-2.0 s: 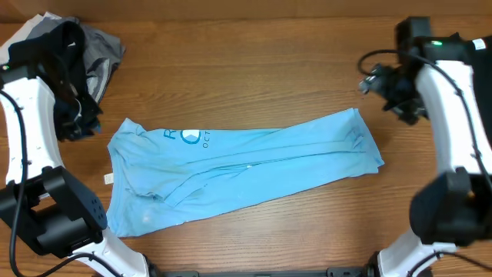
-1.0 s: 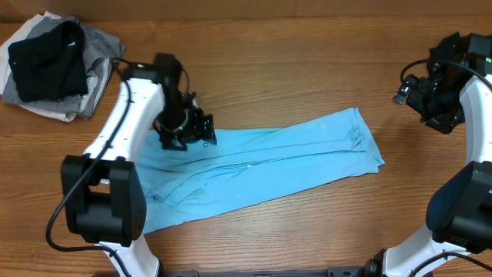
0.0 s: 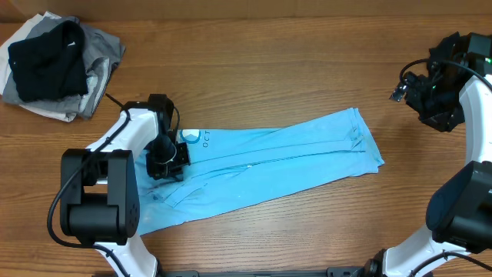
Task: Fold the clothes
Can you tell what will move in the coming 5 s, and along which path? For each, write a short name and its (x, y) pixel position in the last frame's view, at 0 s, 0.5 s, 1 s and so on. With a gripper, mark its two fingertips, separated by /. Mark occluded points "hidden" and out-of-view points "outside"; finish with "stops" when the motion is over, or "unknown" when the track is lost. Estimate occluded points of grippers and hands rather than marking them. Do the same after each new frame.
light blue t-shirt: (228, 168) (208, 170) (188, 172) (181, 173) (181, 173) (181, 173) (181, 173) (185, 172) (209, 169) (218, 169) (208, 172)
robot's left gripper: (180, 179)/(181, 179) (153, 180)/(155, 179) (113, 182)/(123, 175) (121, 153)/(148, 133) (127, 151)/(158, 129) stops
robot's right gripper: (390, 99)/(422, 120) (388, 101)/(419, 122) (359, 107)/(391, 124) (329, 124)/(358, 135) (315, 146)/(339, 155) (308, 150)/(330, 159) (301, 156)/(314, 160) (313, 152)/(313, 152) (343, 145)/(343, 145) (343, 136)/(344, 136) (310, 142)/(310, 142)

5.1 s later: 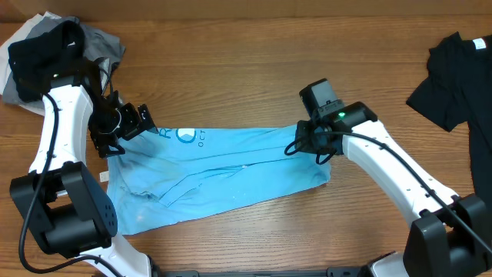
robot's right gripper: (307, 144)/(308, 144) (295, 155)/(295, 156) (275, 153)/(296, 156) (307, 135)/(326, 140) (295, 145)/(311, 150) (289, 145)/(305, 151) (289, 146)/(294, 147) (280, 136)/(289, 140) (262, 137)/(285, 146) (306, 114)/(339, 124) (308, 138)/(333, 146)

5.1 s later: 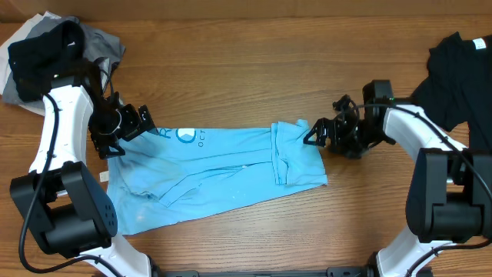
light blue t-shirt: (205, 172) (205, 172) (221, 168) (238, 164) (228, 166) (219, 168) stops
robot's right gripper: (305, 142)/(328, 150) (298, 162)/(304, 164) (324, 154)/(325, 155) (334, 143)/(334, 144) (300, 151)/(301, 151) (275, 158)/(285, 158) (248, 165)/(278, 165) (282, 121)/(282, 121) (258, 142)/(258, 142) (266, 141)/(271, 141) (271, 181)/(273, 182)

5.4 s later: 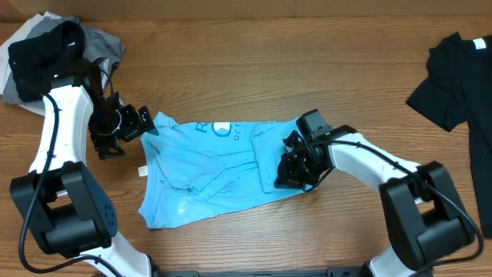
light blue t-shirt: (219, 168) (219, 168) (219, 168) (220, 168) (220, 167) (209, 165) (198, 162) (204, 161) (219, 163) (225, 163) (227, 161)
robot's left gripper: (126, 153)/(158, 133) (131, 164)/(161, 145) (132, 171)/(158, 151) (142, 174)/(162, 158) (176, 169)/(190, 157) (191, 167)/(192, 167) (146, 153)/(147, 153) (169, 141)/(170, 141) (214, 145)/(215, 145) (229, 146)/(237, 146) (238, 143)/(262, 145)
robot's right gripper: (277, 185)/(277, 185) (278, 141)/(313, 145) (280, 141)/(315, 145) (280, 141)/(315, 144) (279, 141)/(315, 144) (279, 140)/(315, 144) (278, 139)/(314, 142) (266, 149)/(297, 154) (268, 156)/(285, 160) stops

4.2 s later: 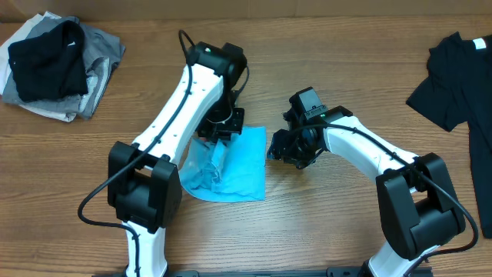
robot's left gripper: (224, 145)/(226, 145) (232, 144)/(241, 145) (240, 145)/(261, 146) (156, 122)/(188, 114) (143, 153)/(175, 142) (160, 162)/(188, 151) (182, 159)/(206, 151) (213, 167)/(213, 167) (247, 186)/(251, 186) (233, 180)/(259, 176) (203, 147)/(230, 138)
robot's right gripper: (268, 157)/(284, 160) (268, 156)/(284, 160) (274, 153)/(294, 159) (278, 130)/(298, 136) (248, 134)/(264, 134) (258, 141)/(258, 141) (268, 148)/(290, 149) (270, 132)/(302, 137) (280, 124)/(311, 133) (280, 121)/(310, 131) (270, 120)/(298, 129)

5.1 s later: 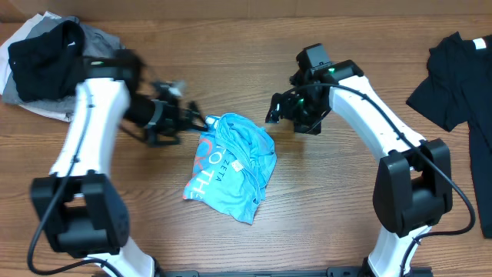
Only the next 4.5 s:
robot's left gripper: (182, 142)/(209, 128) (122, 154)/(153, 134) (133, 181)/(162, 159) stops
robot's right gripper: (266, 122)/(294, 130) (232, 146)/(256, 141) (216, 144)/(238, 135) (216, 147)/(236, 138) (224, 152)/(240, 145) (231, 147)/(240, 144) (247, 132)/(247, 132) (264, 119)/(264, 118) (269, 124)/(276, 123) (268, 129)/(276, 129)

